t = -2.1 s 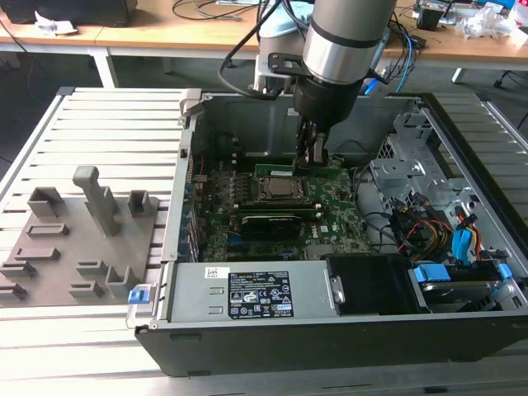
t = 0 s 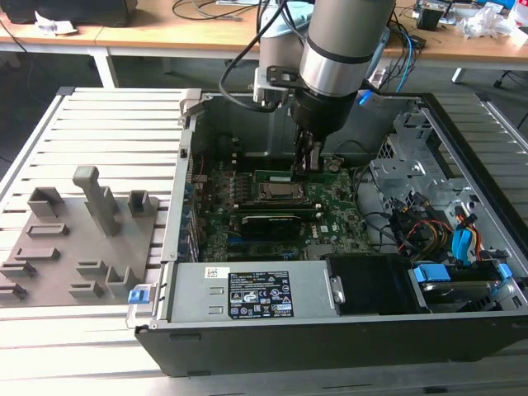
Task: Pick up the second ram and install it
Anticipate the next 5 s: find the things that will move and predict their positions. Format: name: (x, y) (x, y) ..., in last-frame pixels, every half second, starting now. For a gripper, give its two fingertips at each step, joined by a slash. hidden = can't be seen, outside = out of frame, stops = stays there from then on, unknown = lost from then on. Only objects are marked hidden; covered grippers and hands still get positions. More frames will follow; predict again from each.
green RAM stick: (296, 177) (292, 180) (287, 182) (283, 185) (279, 187) (279, 193) (280, 199) (279, 201) stops
robot gripper: (305, 178)/(304, 174) (301, 181)/(299, 177) (296, 183)/(295, 179) (292, 186)/(290, 182) (287, 188)/(285, 184) (287, 194)/(285, 190) (287, 199)/(285, 195) (287, 201)/(285, 197) stops

